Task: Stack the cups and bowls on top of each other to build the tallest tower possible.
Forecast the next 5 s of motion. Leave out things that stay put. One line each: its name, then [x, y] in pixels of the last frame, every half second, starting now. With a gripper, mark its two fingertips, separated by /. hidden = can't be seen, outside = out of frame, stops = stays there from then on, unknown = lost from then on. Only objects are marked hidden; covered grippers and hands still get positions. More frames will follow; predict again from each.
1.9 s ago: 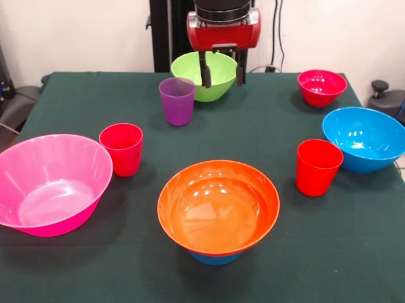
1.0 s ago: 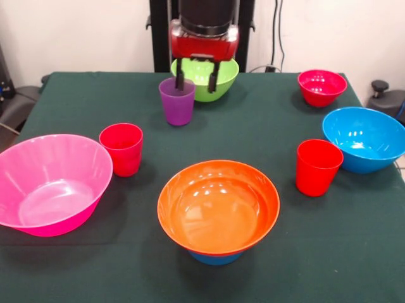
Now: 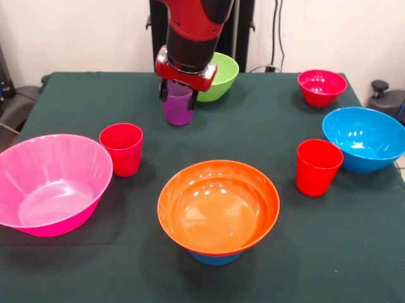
gripper: [188, 109]/[169, 102] [184, 89]/[165, 80] [187, 85]/[168, 75] [189, 99]/[170, 90] [190, 100]/[173, 91] [187, 105]/[170, 96] [188, 121]/[172, 112] [197, 118]/[180, 110] [215, 94]/[197, 85] [211, 88]/[194, 79] [204, 95]/[188, 85]

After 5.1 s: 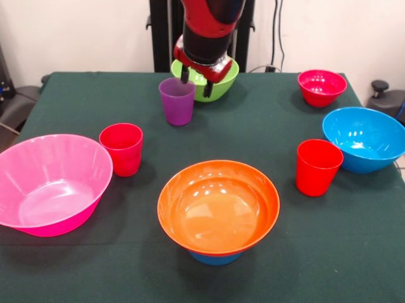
purple cup: [177, 101] [177, 101] [176, 101] [173, 102] [170, 103] [169, 103] [169, 104] [170, 106] [170, 107] [169, 108] [172, 110]
gripper: [205, 95]/[188, 84] [200, 97]/[185, 87] [194, 105]/[179, 94] [180, 119]/[165, 108] [180, 127]/[165, 117] [188, 124]/[174, 114] [191, 118]/[176, 108] [193, 118]/[178, 108] [185, 112]/[185, 112] stops

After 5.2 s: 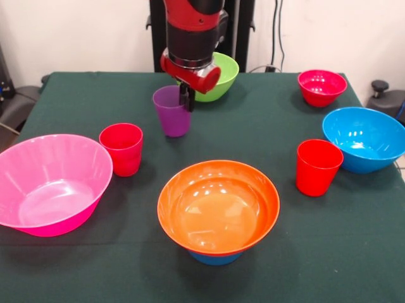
purple cup: [173, 110] [179, 110] [188, 106] [195, 99] [198, 99] [200, 97] [210, 103] [214, 128] [210, 144] [206, 152] [202, 153]
orange bowl: [218, 208] [218, 208] [218, 208] [218, 208] [218, 208] [218, 208] [218, 208] [218, 208] [218, 198] [216, 189] [225, 206]
small blue bowl: [216, 235] [216, 235] [216, 235] [216, 235] [216, 235] [216, 235] [216, 235] [216, 235] [217, 227] [217, 218] [223, 230]
gripper: [187, 110]/[187, 110] [195, 107]/[195, 107] [202, 107]/[202, 107] [213, 94]/[213, 94] [214, 96]/[214, 96] [216, 95]/[216, 95] [228, 97]/[228, 97] [234, 127]/[234, 127] [229, 148]/[229, 148] [224, 155]/[224, 155] [221, 155]/[221, 155]

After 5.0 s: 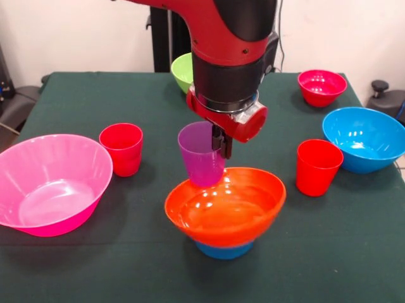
purple cup: [202, 153] [203, 140] [209, 140] [215, 144] [222, 153] [224, 175] [229, 190] [231, 198] [228, 201] stops
gripper: [221, 155]/[221, 155] [222, 142]/[222, 142] [227, 139]/[227, 139] [235, 143]/[235, 143] [243, 151]/[243, 151] [243, 175]/[243, 175] [251, 189]/[251, 189] [251, 200]/[251, 200] [247, 214]/[247, 214] stops

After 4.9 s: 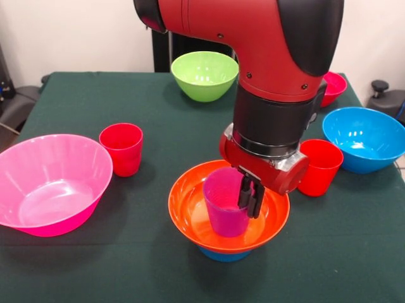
purple cup: [228, 201] [230, 200] [229, 199] [226, 197] [220, 194] [221, 196] stops
gripper: [247, 212]/[247, 212] [249, 222]/[228, 205] [246, 225]/[225, 208] [244, 220]/[224, 204] [238, 204]/[218, 187] [239, 195]/[218, 178] [241, 186]/[219, 169] [223, 147]/[204, 131] [189, 111]/[173, 95] [191, 86]/[177, 71] [195, 77]/[182, 62]

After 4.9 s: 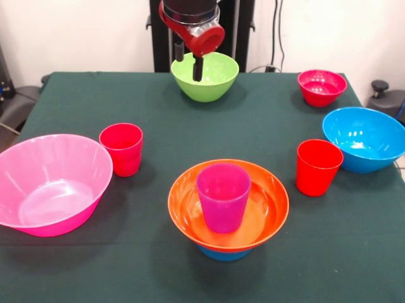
gripper: [194, 78]/[181, 63] [196, 78]/[184, 64] [209, 92]/[196, 78] [223, 96]/[211, 82] [214, 98]/[203, 84] [209, 101]/[198, 86] [203, 104]/[193, 90] [205, 103]/[195, 88] [207, 100]/[198, 85] [211, 97]/[202, 82] [216, 91]/[207, 75]

